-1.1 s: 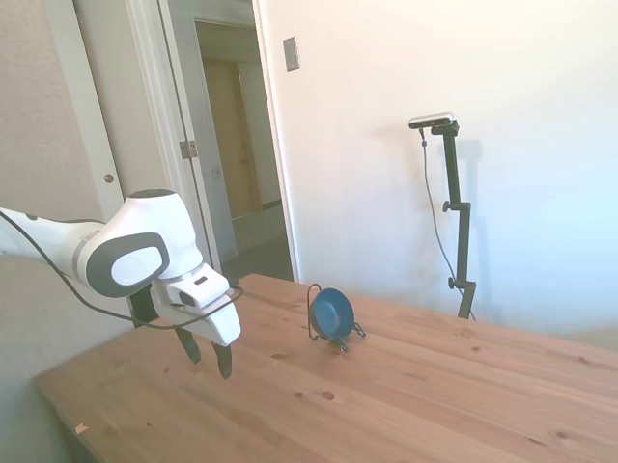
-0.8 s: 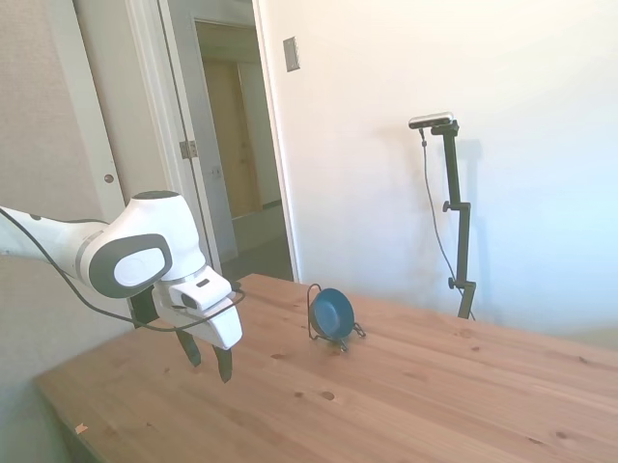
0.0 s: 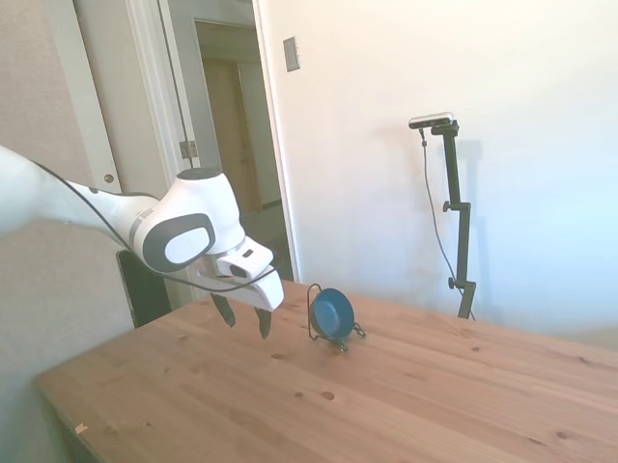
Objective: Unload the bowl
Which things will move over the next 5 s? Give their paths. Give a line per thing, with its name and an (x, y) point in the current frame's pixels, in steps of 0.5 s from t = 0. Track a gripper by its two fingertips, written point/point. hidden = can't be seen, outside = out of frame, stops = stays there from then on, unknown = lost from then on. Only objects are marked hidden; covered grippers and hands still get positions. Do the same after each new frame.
gripper: (264, 336)/(233, 324) (301, 315)/(270, 305) (331, 312)/(298, 303) (332, 306)/(299, 298) (330, 310)/(298, 302) (328, 313)/(296, 306) (328, 315)/(296, 308) (322, 315)/(301, 310) (315, 313)/(310, 312) (314, 306)/(314, 306) (306, 299)/(306, 299)

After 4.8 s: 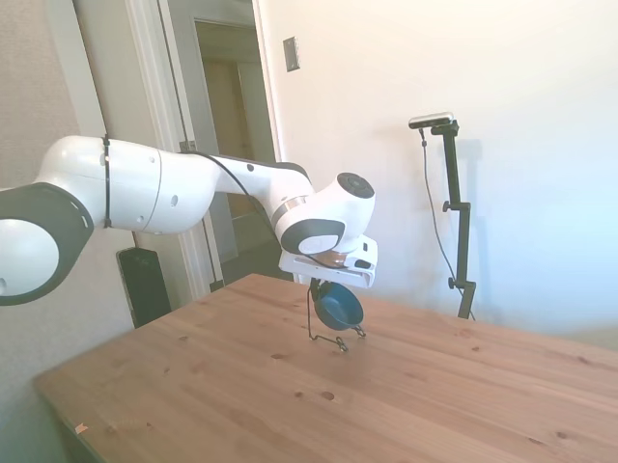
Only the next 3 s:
blue bowl: (338, 306) (296, 321) (268, 357) (268, 362) stops
gripper: (316, 299)/(316, 299) (273, 315)/(273, 315) (243, 359)/(243, 359) (245, 371)/(245, 371) (249, 375)/(238, 377) (259, 360)/(233, 365) (260, 322)/(225, 320)

